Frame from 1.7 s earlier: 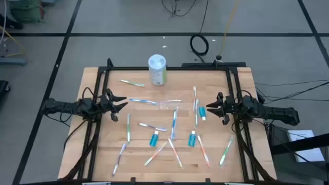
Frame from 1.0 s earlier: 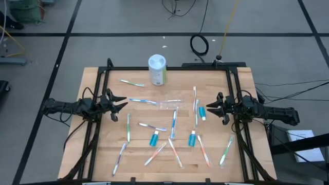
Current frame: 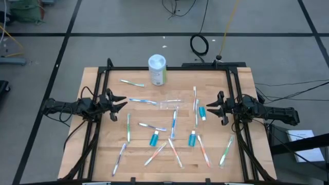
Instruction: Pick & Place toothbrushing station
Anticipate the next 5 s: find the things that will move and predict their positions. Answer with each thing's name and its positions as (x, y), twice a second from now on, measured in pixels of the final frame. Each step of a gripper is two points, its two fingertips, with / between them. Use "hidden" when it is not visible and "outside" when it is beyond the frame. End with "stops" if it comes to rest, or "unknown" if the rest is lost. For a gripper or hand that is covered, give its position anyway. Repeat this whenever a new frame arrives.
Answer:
robot's left gripper: (127, 98)/(128, 103) (127, 102)/(128, 106) (133, 98)/(134, 103) (138, 92)/(140, 96) (138, 85)/(140, 89) (137, 80)/(138, 84) (138, 82)/(138, 86) (138, 83)/(139, 87) (139, 81)/(141, 85) (137, 79)/(139, 83) (136, 80)/(139, 83)

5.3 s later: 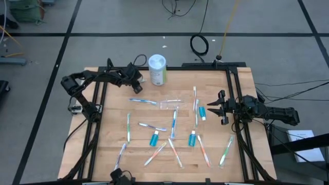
green wrapped toothbrush: (133, 83) (132, 85) (134, 79) (156, 85) (163, 93) (164, 97) (165, 96) stops
robot's left gripper: (136, 81)/(138, 84) (136, 82)/(136, 83) (138, 76)/(138, 76) (159, 81)/(159, 81) (166, 88)/(166, 88) (165, 93)/(166, 93) (164, 92)/(165, 93) (160, 89)/(163, 92) (150, 89)/(153, 93) (157, 125)/(157, 129) (170, 128)/(171, 132)
robot's right gripper: (207, 110)/(207, 106) (207, 110)/(207, 106) (207, 110)/(207, 107) (207, 110)/(207, 107) (207, 110)/(207, 107) (207, 110)/(207, 107) (207, 110)/(207, 107) (207, 110)/(207, 107) (209, 108)/(209, 104) (211, 104)/(211, 100) (211, 101)/(211, 97)

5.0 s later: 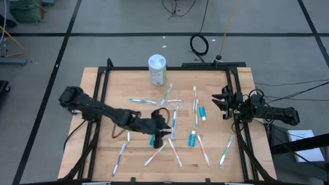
small blue mouthwash bottle: (154, 139) (154, 139) (154, 139) (157, 137) (160, 135) (162, 134) (172, 97) (168, 96) (168, 101) stops
robot's left gripper: (170, 128)/(171, 132) (162, 128)/(166, 134) (155, 130)/(159, 134) (155, 131)/(158, 134) (155, 131)/(158, 134) (169, 127)/(171, 129) (178, 88)/(180, 89) (168, 90)/(171, 91) (171, 95)/(174, 97) stops

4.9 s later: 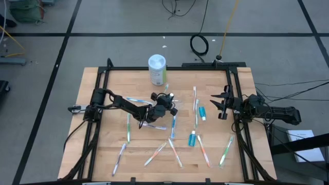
green wrapped toothbrush: (164, 95) (164, 95) (164, 95) (162, 95) (161, 95) (159, 95) stops
robot's left gripper: (171, 94)/(173, 96) (170, 91)/(175, 96) (171, 97)/(174, 101) (169, 99)/(172, 104) (166, 98)/(168, 103) (166, 99)/(168, 103) (165, 97)/(167, 101) (151, 88)/(154, 93) (147, 82)/(149, 87) stops
robot's right gripper: (210, 101)/(210, 97) (210, 101)/(210, 97) (209, 101)/(210, 98) (209, 102)/(210, 98) (209, 102)/(210, 98) (209, 102)/(210, 98) (209, 102)/(209, 98) (203, 100)/(204, 97) (191, 95)/(193, 92) stops

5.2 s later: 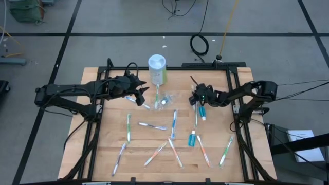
orange wrapped toothbrush: (194, 98) (193, 92) (185, 90) (174, 106) (176, 119) (177, 120) (178, 120) (179, 119) (180, 109) (182, 89) (179, 93)
green wrapped toothbrush: (196, 113) (211, 109) (212, 108) (212, 108) (212, 108) hidden hidden hidden hidden (212, 108) (212, 108)
small blue mouthwash bottle: (203, 113) (213, 114) (215, 114) (215, 114) (215, 114) (215, 114) (215, 114) (215, 114) hidden (215, 114) (215, 114)
robot's left gripper: (146, 82)/(149, 87) (146, 83)/(149, 88) (147, 88)/(149, 92) stops
robot's right gripper: (192, 93)/(194, 92) (189, 88)/(189, 88) (183, 81)/(183, 81) (174, 84)/(174, 84) (172, 96)/(173, 95) (182, 119)/(182, 114) (185, 120)/(185, 115) (185, 118)/(185, 117) (185, 102)/(185, 102) (189, 84)/(189, 84) (183, 87)/(183, 87)

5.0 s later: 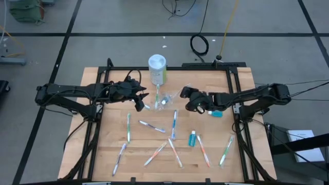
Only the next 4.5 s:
blue wrapped toothbrush: (138, 102) (138, 102) (138, 102) (138, 102) (138, 103) (134, 107) (141, 100) (149, 94) (151, 95) (154, 96)
robot's left gripper: (146, 88)/(149, 93) (146, 88)/(149, 93) (141, 93)/(143, 98) (141, 101)/(142, 106) (141, 102)/(142, 107) (141, 107)/(141, 107) (144, 94)/(144, 95) (162, 90)/(162, 91) (159, 86)/(159, 86) (152, 88)/(152, 88)
robot's right gripper: (184, 87)/(183, 87) (182, 93)/(180, 90) (175, 103)/(176, 97) (174, 108)/(174, 103) stops

